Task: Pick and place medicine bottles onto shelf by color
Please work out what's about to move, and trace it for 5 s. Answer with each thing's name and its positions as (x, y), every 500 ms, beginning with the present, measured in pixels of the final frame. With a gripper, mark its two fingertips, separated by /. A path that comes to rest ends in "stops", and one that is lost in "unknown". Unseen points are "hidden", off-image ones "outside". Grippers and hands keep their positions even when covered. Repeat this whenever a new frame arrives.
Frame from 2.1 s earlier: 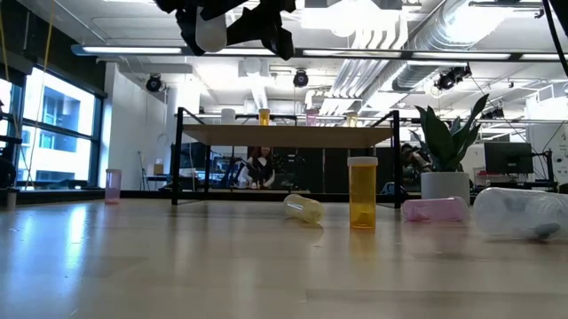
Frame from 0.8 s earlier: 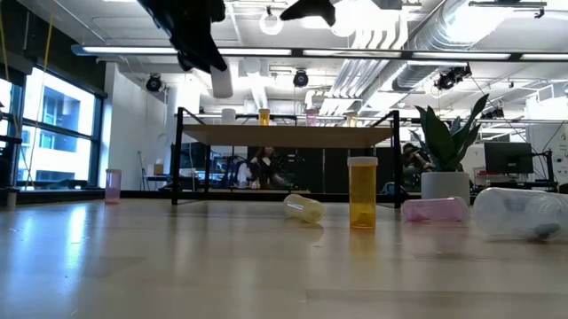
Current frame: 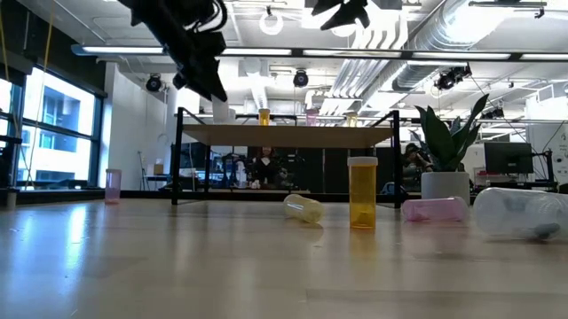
robot's left gripper: (220, 102)/(224, 99) (222, 112)/(227, 110) (222, 114)/(228, 112) (221, 113)/(227, 111) (222, 111)/(231, 107) (221, 103)/(230, 100) (209, 56)/(218, 47) (198, 21)/(200, 2) (187, 20)/outside stops
robot's right gripper: (311, 17)/(320, 29) (313, 20)/(322, 32) (313, 20)/(322, 32) (313, 20)/(322, 32) (314, 22)/(323, 33) (317, 26)/(326, 38) (326, 34)/(334, 47) (325, 64)/(335, 78) (341, 78)/(355, 98) (363, 74)/(366, 98) (365, 111)/(363, 130)

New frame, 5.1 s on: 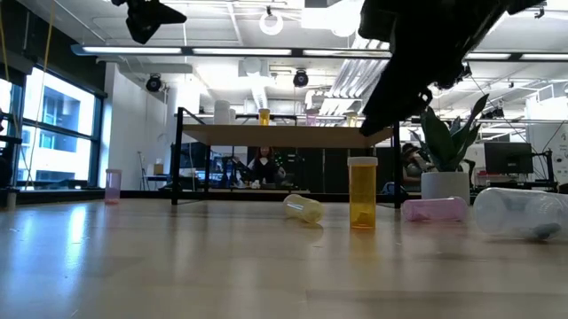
orange pill bottle with white cap: (362, 192) (362, 192) (361, 192) (360, 192) (323, 136) (273, 69) (276, 61) (273, 72) (263, 102) (259, 115) (261, 115)
robot's left gripper: (187, 19)/outside (187, 22)/outside (188, 25)/(186, 1) (188, 25)/(186, 1) (186, 34)/(188, 15) (183, 55)/(186, 40) (190, 78)/(195, 66) (186, 82)/(194, 73) stops
robot's right gripper: (366, 119)/(362, 136) (357, 153)/(352, 163) (359, 172)/(354, 178) (354, 171)/(352, 175) (312, 113)/(315, 121) (266, 55)/(273, 62) (278, 45)/(283, 49) (265, 61)/(268, 64) (258, 90)/(260, 93) (255, 106)/(257, 108) (257, 108)/(259, 110)

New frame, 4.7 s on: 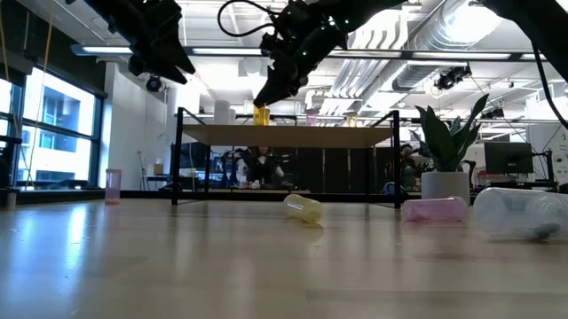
robot's left gripper: (186, 82)/(194, 73) (186, 82)/(194, 73) (186, 82)/(194, 73) (186, 82)/(194, 73) (170, 87)/(177, 79) (131, 96)/(138, 87) (129, 118)/(139, 107) (111, 143)/(129, 135) (98, 164)/(118, 160) (92, 175)/(115, 175) (92, 191)/(117, 194)
robot's right gripper: (256, 106)/(257, 108) (260, 113)/(262, 115) (259, 112)/(262, 114) (264, 115)/(266, 117) (272, 101)/(275, 103) (274, 83)/(280, 86) (271, 49)/(277, 55) (264, 35)/(270, 43) stops

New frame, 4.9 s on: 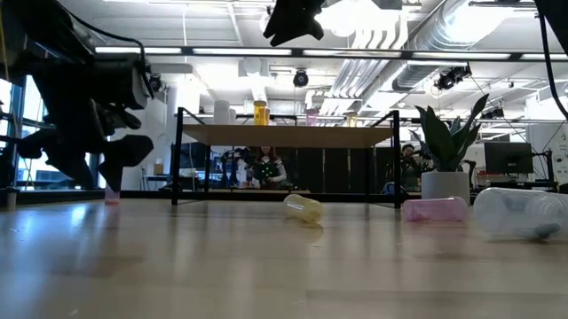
pink pill bottle: (113, 186) (113, 186) (113, 186) (113, 186) (113, 170) (115, 129) (123, 74) (153, 22) (187, 0) (210, 0) (220, 0)
robot's left gripper: (93, 189)/(117, 191) (103, 196)/(126, 199) (103, 198)/(123, 203) (110, 199)/(119, 202) (105, 201)/(114, 203) (107, 164)/(116, 165) (126, 89)/(134, 89) (167, 18)/(170, 13) (198, 7)/outside (220, 7)/outside (230, 3)/outside
robot's right gripper: (266, 37)/(271, 45) (266, 37)/(271, 45) (266, 37)/(271, 44) (267, 38)/(272, 45) (267, 39)/(272, 46) (267, 38)/(272, 46) (266, 37)/(271, 45) (252, 20)/(257, 29) outside outside outside

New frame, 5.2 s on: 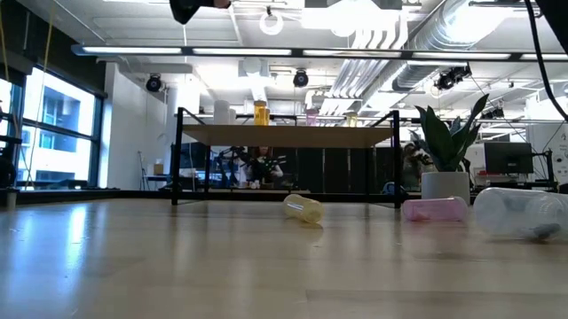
robot's left gripper: (231, 4)/outside outside outside outside outside outside outside outside outside (230, 4)/outside (237, 14)/(238, 8)

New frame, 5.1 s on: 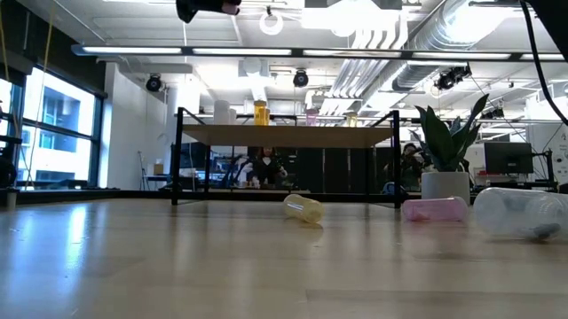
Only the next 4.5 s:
pink pill bottle: (230, 4) (240, 1) (243, 3) (243, 3) (246, 2) (248, 2) hidden hidden (334, 45) (345, 46)
robot's left gripper: (240, 12)/(242, 5) (250, 7)/outside (253, 11)/(255, 4) (253, 11)/(255, 4) (253, 12)/(256, 3) (247, 10)/outside (238, 4)/outside (236, 11)/(244, 1) (233, 18)/(242, 9) (232, 20)/(241, 11)
robot's right gripper: outside outside outside outside outside outside outside (314, 29)/(315, 34) (327, 36)/(328, 41) (337, 37)/(338, 43)

